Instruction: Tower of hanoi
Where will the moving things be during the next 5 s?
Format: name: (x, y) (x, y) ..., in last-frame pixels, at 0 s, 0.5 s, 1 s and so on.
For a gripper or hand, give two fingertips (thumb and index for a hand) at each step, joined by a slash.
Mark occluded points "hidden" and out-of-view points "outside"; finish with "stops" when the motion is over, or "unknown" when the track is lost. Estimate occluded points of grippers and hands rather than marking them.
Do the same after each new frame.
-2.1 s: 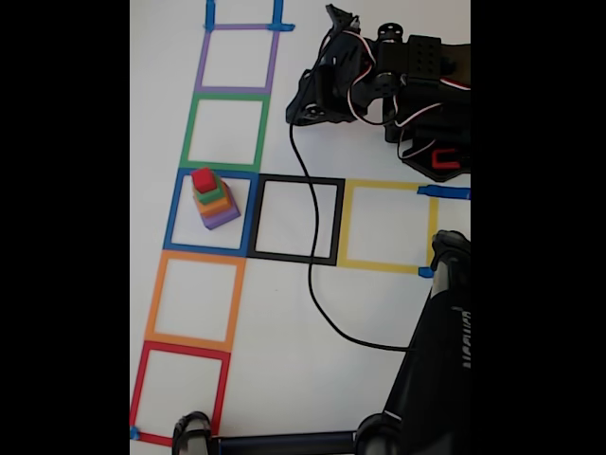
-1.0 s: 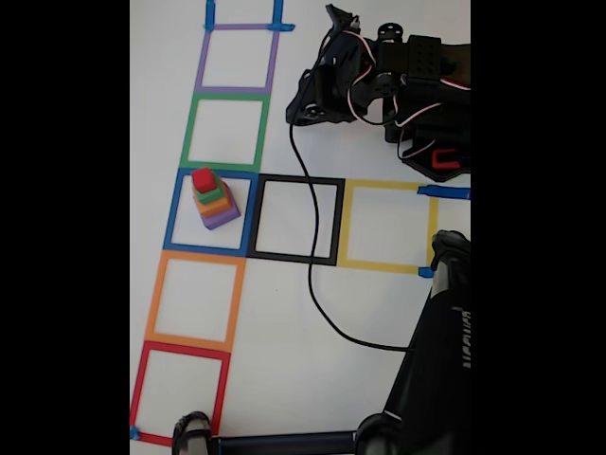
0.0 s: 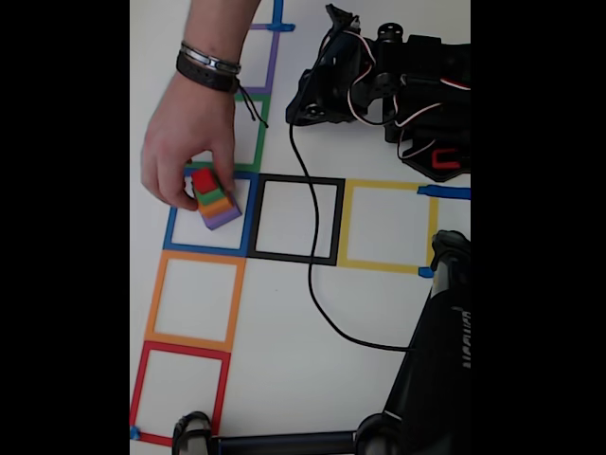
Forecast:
red cube: (205, 181) (203, 182) (202, 183) (202, 184) (203, 186) (202, 188) (200, 189) (199, 190) (197, 161) (202, 43) (216, 33)
green cube: (208, 190) (207, 191) (206, 192) (206, 193) (206, 195) (205, 196) (206, 197) (206, 197) (203, 168) (206, 53) (220, 43)
orange cube: (214, 200) (213, 201) (212, 202) (212, 203) (212, 203) (212, 203) (212, 203) (211, 203) (209, 175) (213, 62) (226, 52)
purple cube: (221, 209) (219, 209) (218, 209) (217, 209) (218, 209) (218, 209) (218, 209) (217, 209) (215, 183) (218, 73) (230, 62)
human hand: (229, 191)/(194, 207) (228, 192)/(193, 208) (226, 193)/(192, 209) (225, 190)/(188, 208) (224, 187)/(186, 207) (220, 187)/(187, 201) (222, 187)/(188, 198) (236, 195)/(190, 211) (233, 175)/(190, 182) (238, 70)/(193, 65) (251, 61)/(203, 56)

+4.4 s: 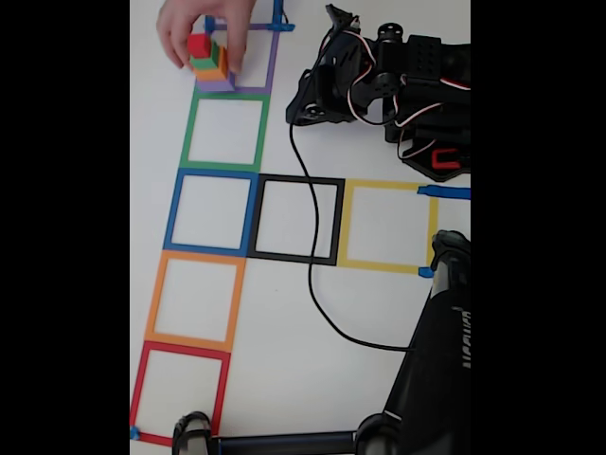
red cube: (199, 45) (213, 35) (227, 25) stops
green cube: (204, 55) (217, 45) (231, 35) stops
orange cube: (210, 64) (223, 54) (236, 45) stops
purple cube: (216, 75) (228, 64) (240, 53) stops
human hand: (235, 72)/(190, 66) (249, 63)/(201, 57) (262, 53)/(212, 48) outside outside outside outside outside outside outside outside

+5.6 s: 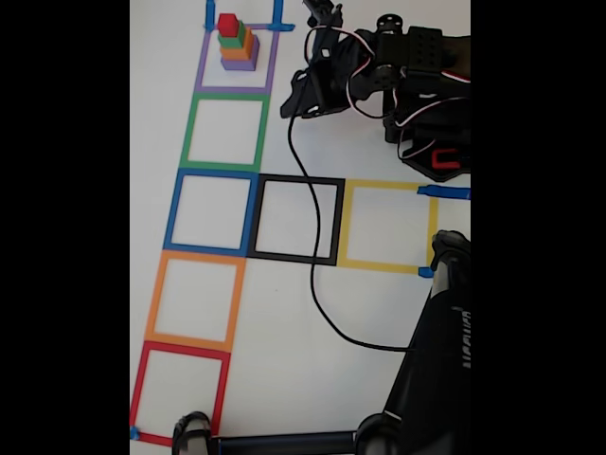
black robot gripper: (283, 117)/(281, 111) (261, 44)/(262, 42) (241, 7)/(249, 0) (226, 23)/(243, 0) (223, 35)/(247, 0) (222, 45)/(248, 1) (212, 48)/(235, 6) (211, 45)/(230, 9) (216, 38)/(229, 12) (219, 34)/(228, 14) outside

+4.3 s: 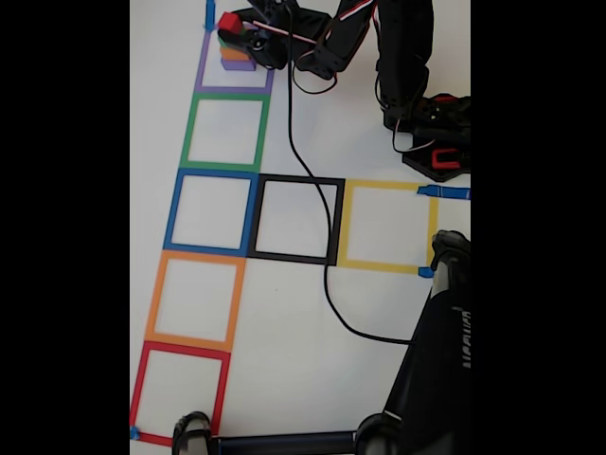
red cube: (230, 25) hidden hidden hidden (259, 9) (236, 68) (227, 108) (230, 116) (232, 122) stops
black robot gripper: (219, 34)/(228, 14) outside outside outside (247, 27)/(257, 0) (226, 82)/(232, 59) (218, 120)/(221, 99) (222, 128)/(224, 108) (222, 133)/(225, 111) (218, 133)/(222, 105) (214, 134)/(220, 100)

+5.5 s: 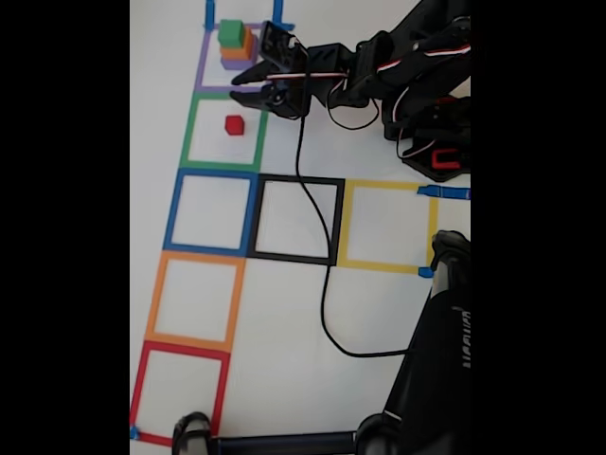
black robot gripper: (230, 95)/(232, 82) (252, 56)/(255, 45) outside outside (231, 54)/(256, 6) (224, 57)/(250, 9) (218, 60)/(244, 11) (214, 57)/(238, 15) (215, 57)/(230, 25) (215, 50)/(227, 26) (212, 45)/(224, 19)

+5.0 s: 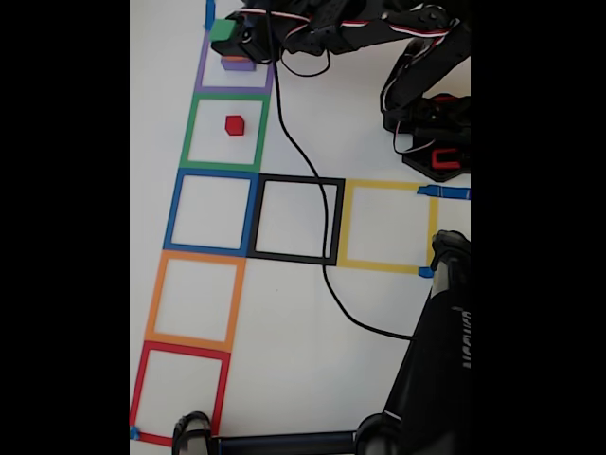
green cube: (223, 33) (239, 10) (280, 8) (254, 71) (229, 134) (215, 180) (212, 198) (218, 200) stops
black robot gripper: (212, 45)/(224, 19) (230, 30)/(241, 0) (271, 29)/(276, 0) (247, 91)/(248, 61) (223, 153)/(221, 122) (211, 198)/(205, 169) (209, 214)/(202, 186) (213, 217)/(207, 188) (207, 223)/(199, 185) (190, 185)/(186, 165) (221, 104)/(219, 90)

